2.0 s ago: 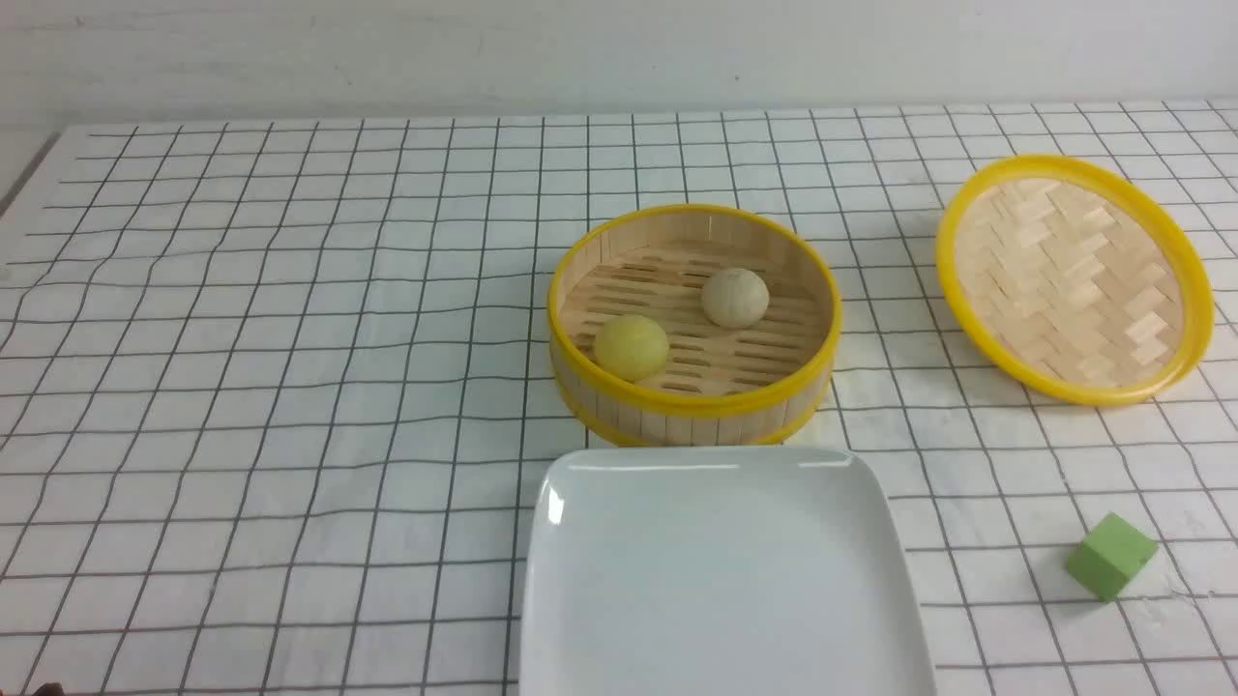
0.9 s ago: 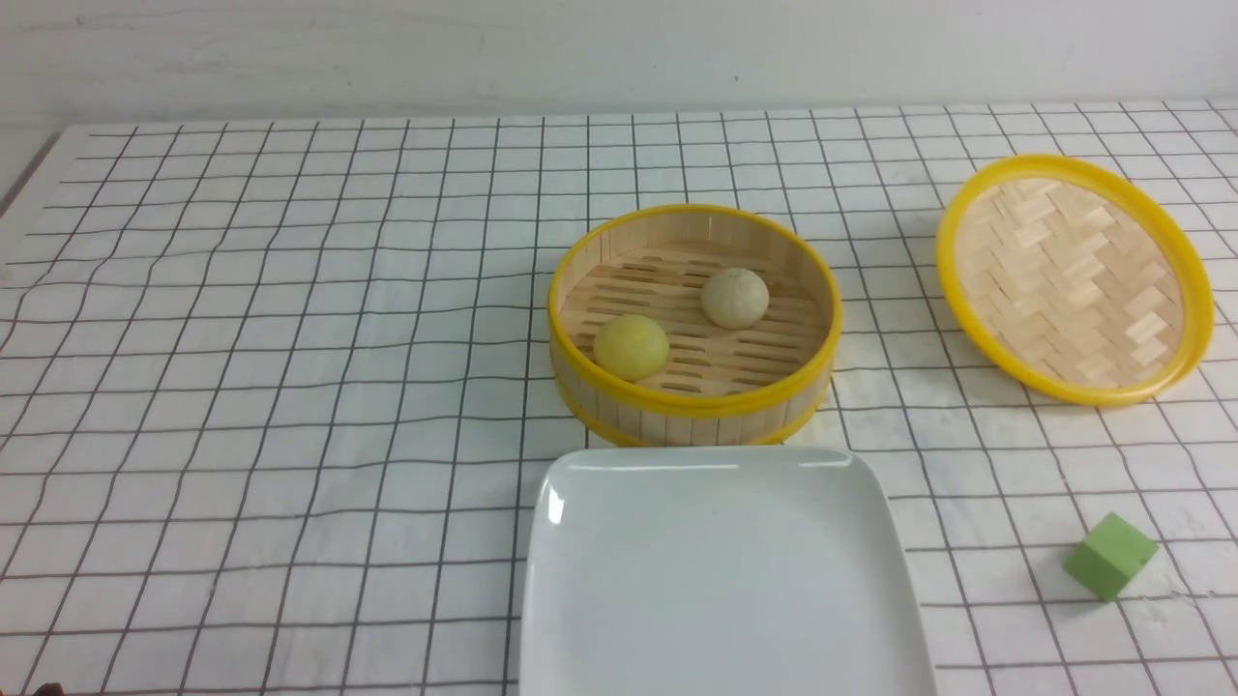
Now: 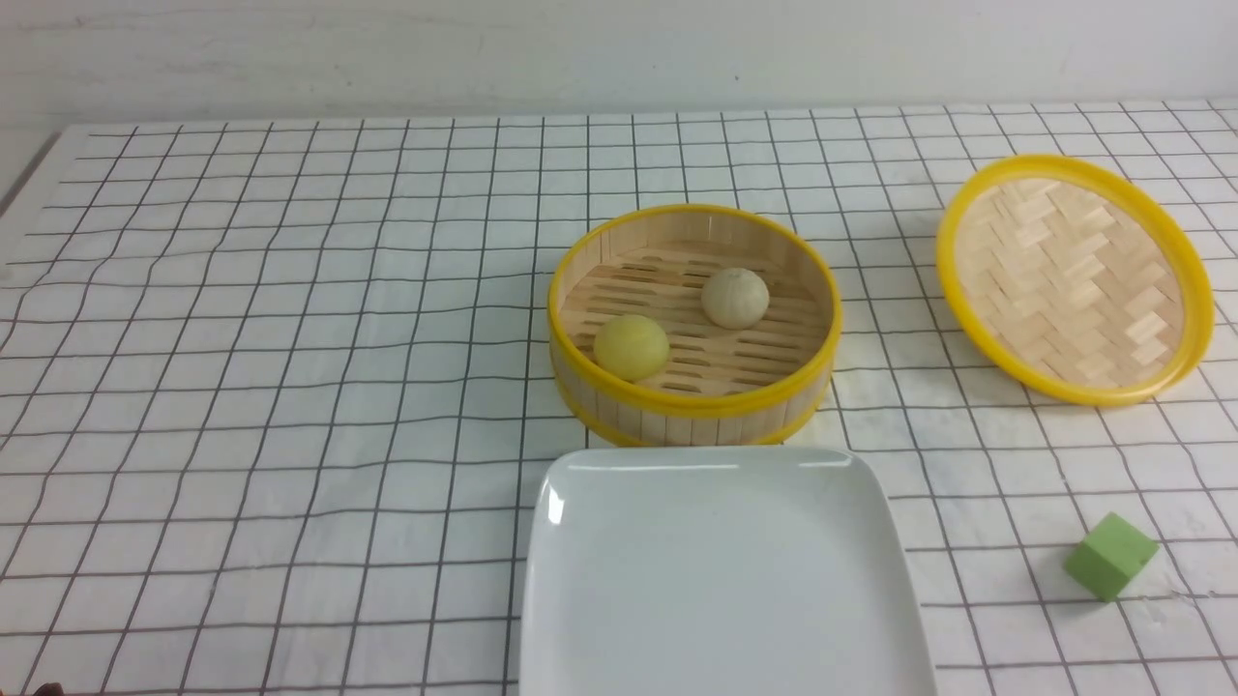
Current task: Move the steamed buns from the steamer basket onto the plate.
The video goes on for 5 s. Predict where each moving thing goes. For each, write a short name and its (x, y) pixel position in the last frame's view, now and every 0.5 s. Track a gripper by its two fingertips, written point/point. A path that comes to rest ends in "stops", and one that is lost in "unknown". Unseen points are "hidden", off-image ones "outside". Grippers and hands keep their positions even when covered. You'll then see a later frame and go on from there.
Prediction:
robot's left gripper: outside outside outside outside (42, 642)/(71, 619) (50, 675)/(89, 656) (41, 660)/(81, 642) outside outside outside outside

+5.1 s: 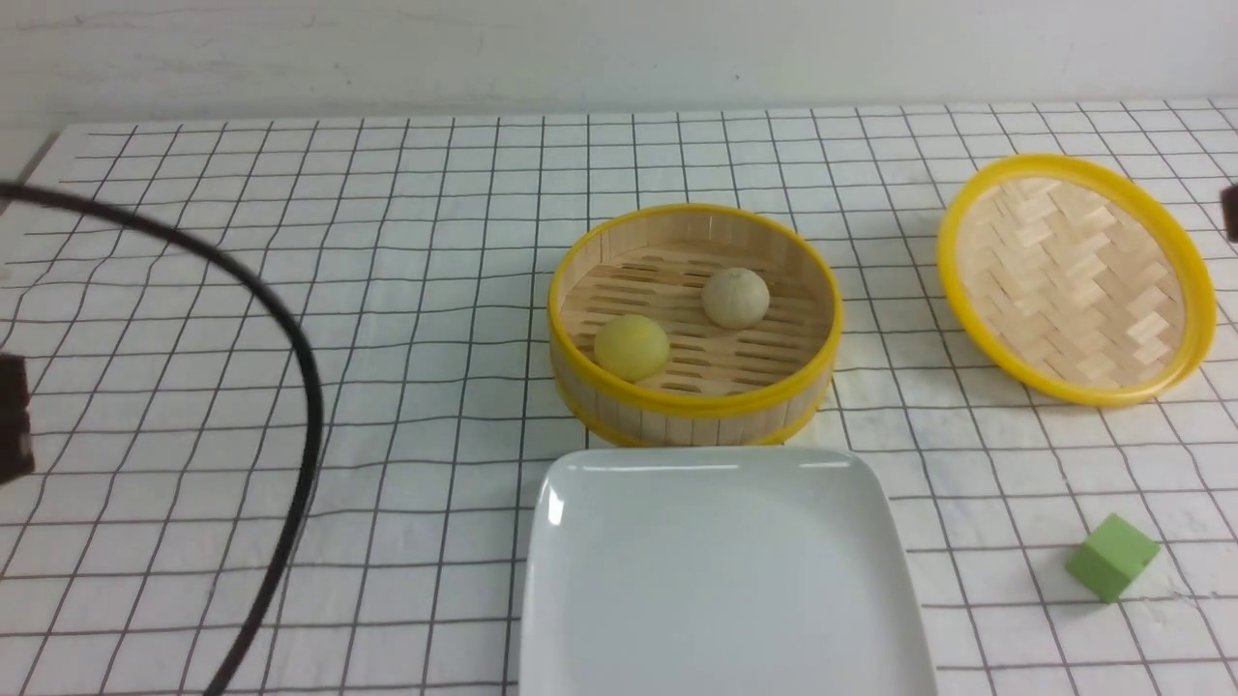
white steamed bun: (735, 298) (735, 298) (735, 298) (735, 298) (735, 279) (732, 184) (758, 96) (817, 186) (857, 509) (834, 516) (826, 533)
robot's left gripper: outside/(10, 377) (169, 350)/(213, 364) (189, 361)/(231, 375) stops
robot's right gripper: (1220, 205)/outside (942, 189)/(961, 177) (769, 269)/(784, 253) (740, 241)/(757, 226) (723, 302)/(739, 287) (734, 266)/(735, 265) outside (836, 177)/(837, 176) (861, 498)/(863, 498) (834, 504)/(835, 503) (820, 512)/(825, 510)

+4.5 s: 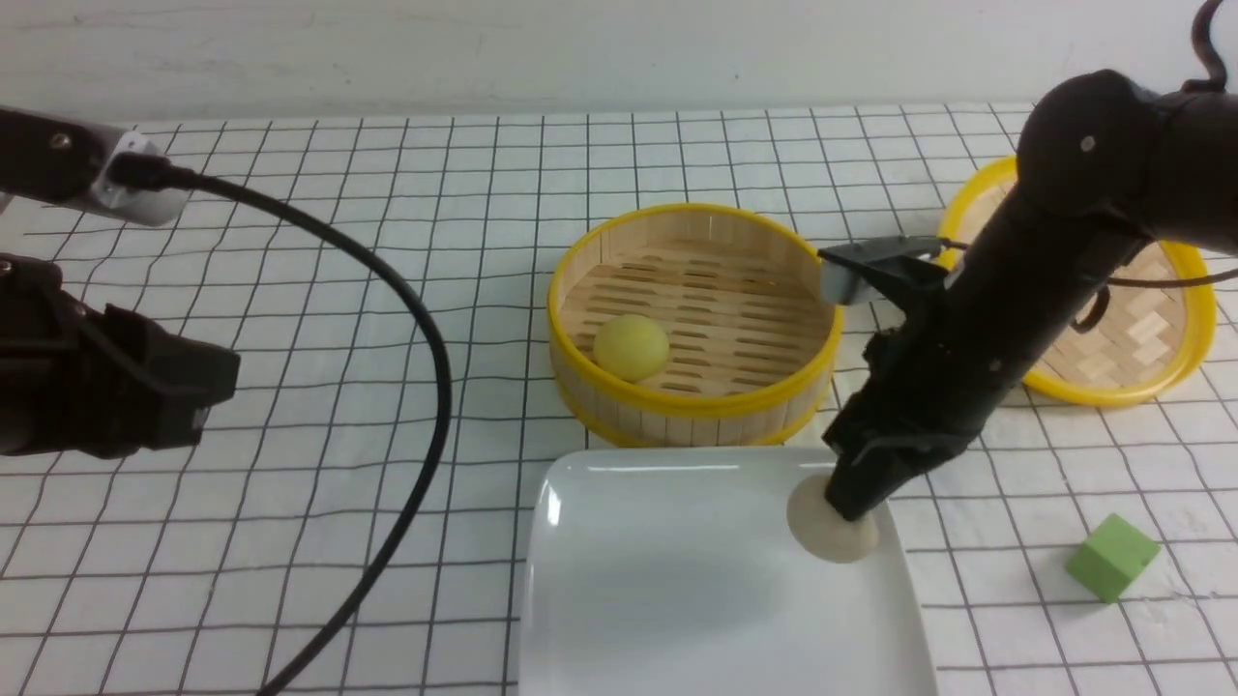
white steamed bun: (834, 516) (826, 533) (818, 549) stops
robot's left gripper: (188, 359)/(229, 373) (189, 358)/(230, 372) (215, 342)/(256, 352) (252, 304)/(290, 315) (386, 285)/(413, 292) (414, 252)/(441, 268) (566, 251)/(595, 278) (596, 284)/(622, 307) (612, 303)/(636, 328) (619, 324)/(622, 326) (629, 249)/(629, 249)
robot's right gripper: (834, 504)/(835, 503) (820, 512)/(825, 510) (801, 473)/(849, 440) (935, 187)/(995, 136) outside outside outside outside outside outside outside

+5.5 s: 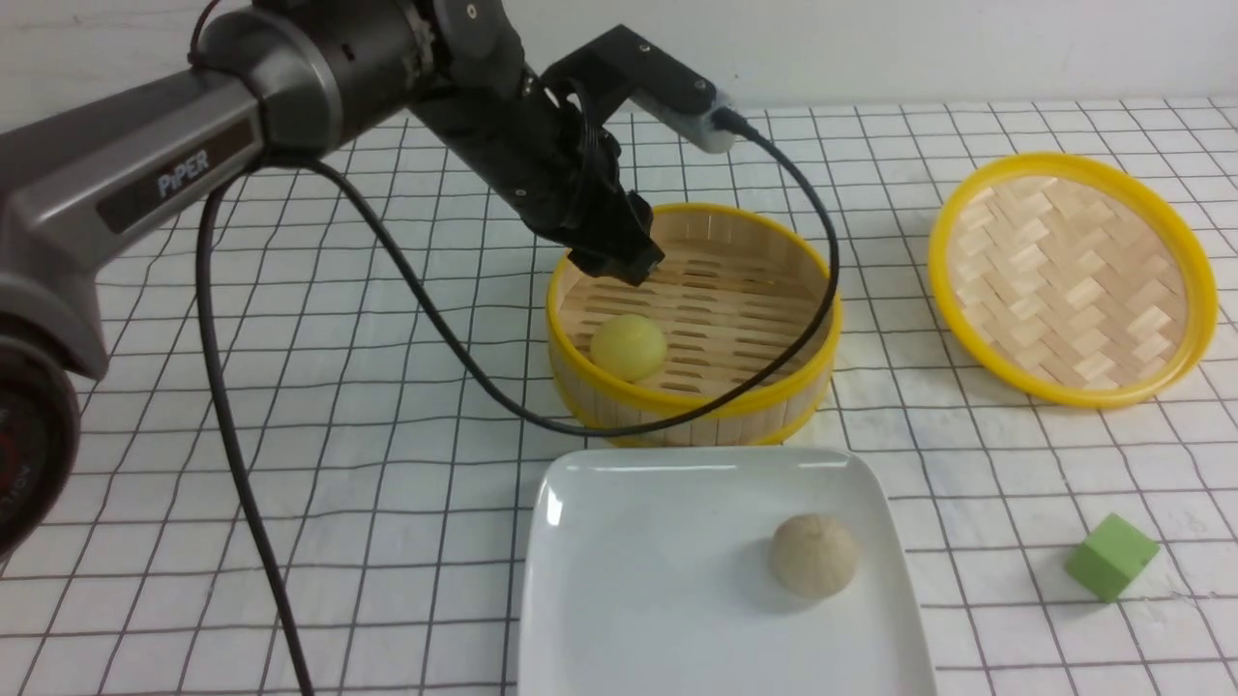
yellow steamed bun: (627, 348) (628, 348) (629, 348) (628, 344) (623, 320) (603, 204) (623, 317) (622, 540) (631, 549) (637, 563) (642, 577)
robot's left gripper: (611, 242)/(645, 272) (584, 280)/(631, 307) (604, 314)/(645, 337) (620, 318)/(652, 340) (621, 325)/(622, 326) (578, 164)/(580, 165) (629, 336)/(632, 337) (625, 511)/(628, 513) (636, 528)/(638, 530) (599, 512)/(634, 542) (531, 242)/(589, 289)

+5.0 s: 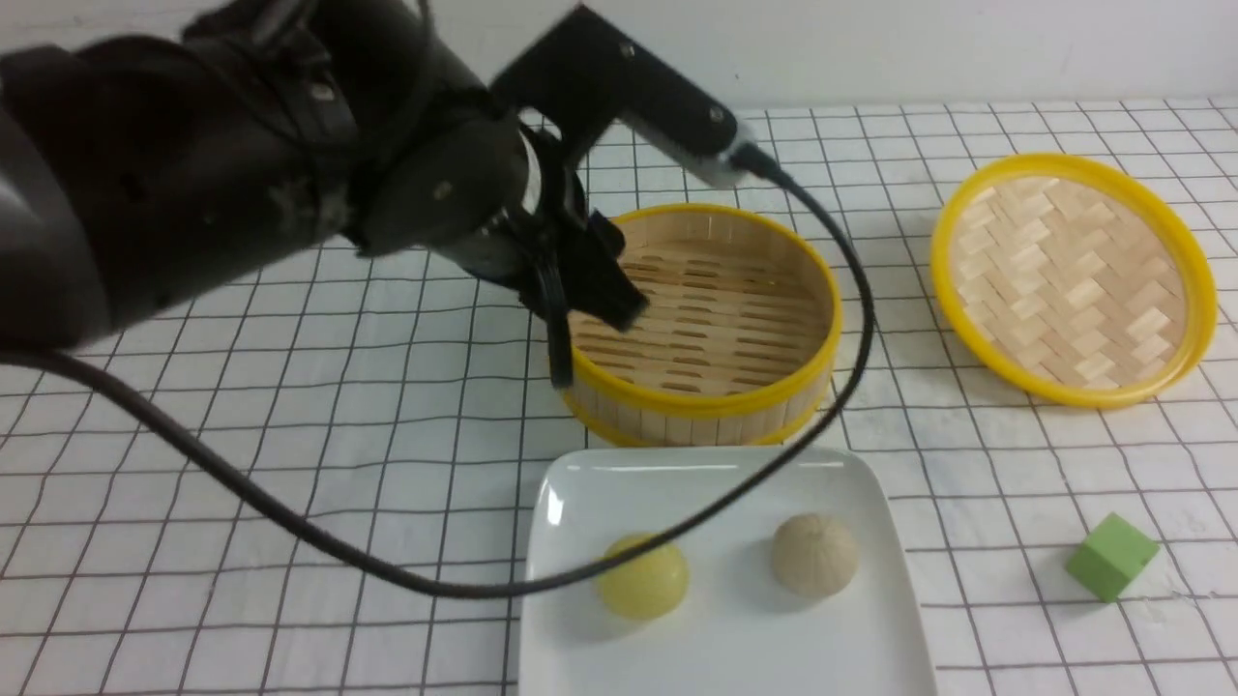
robot's left gripper: (521, 223)/(580, 270) outside/(340, 34) outside outside outside outside outside outside outside outside outside

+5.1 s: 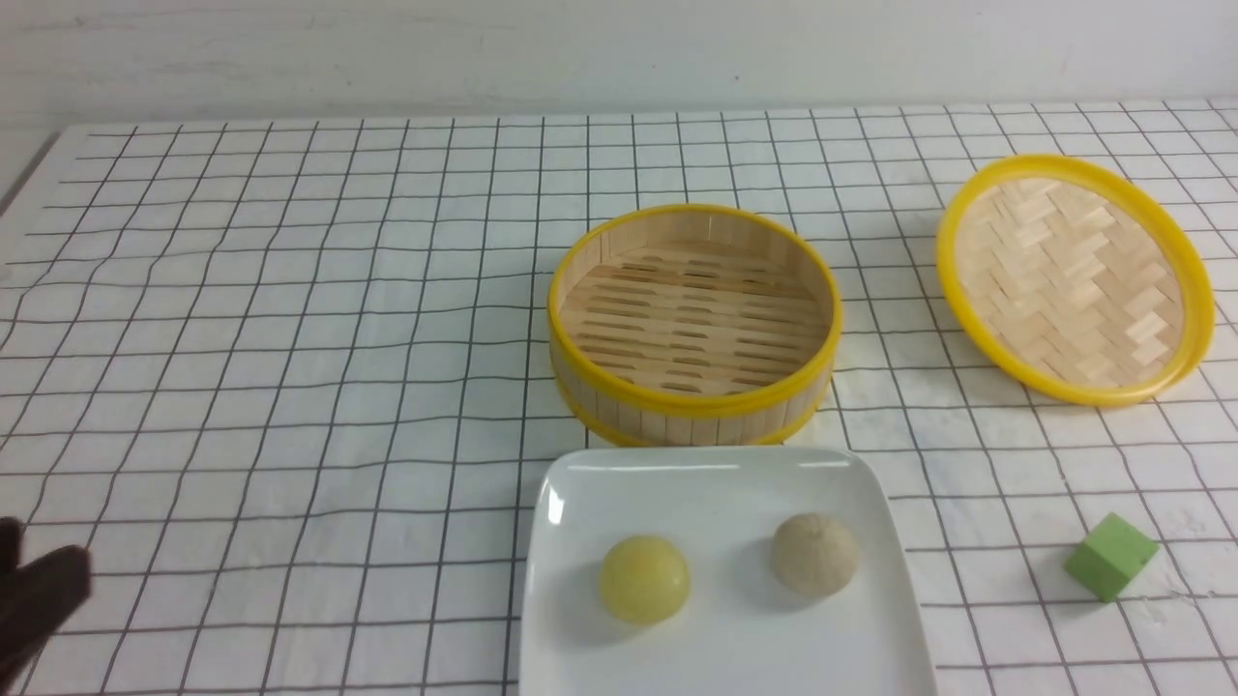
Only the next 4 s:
robot's left gripper: outside/(48, 568) (149, 561)/(191, 579) (94, 572)/(145, 582) outside/(3, 636) outside outside outside outside outside

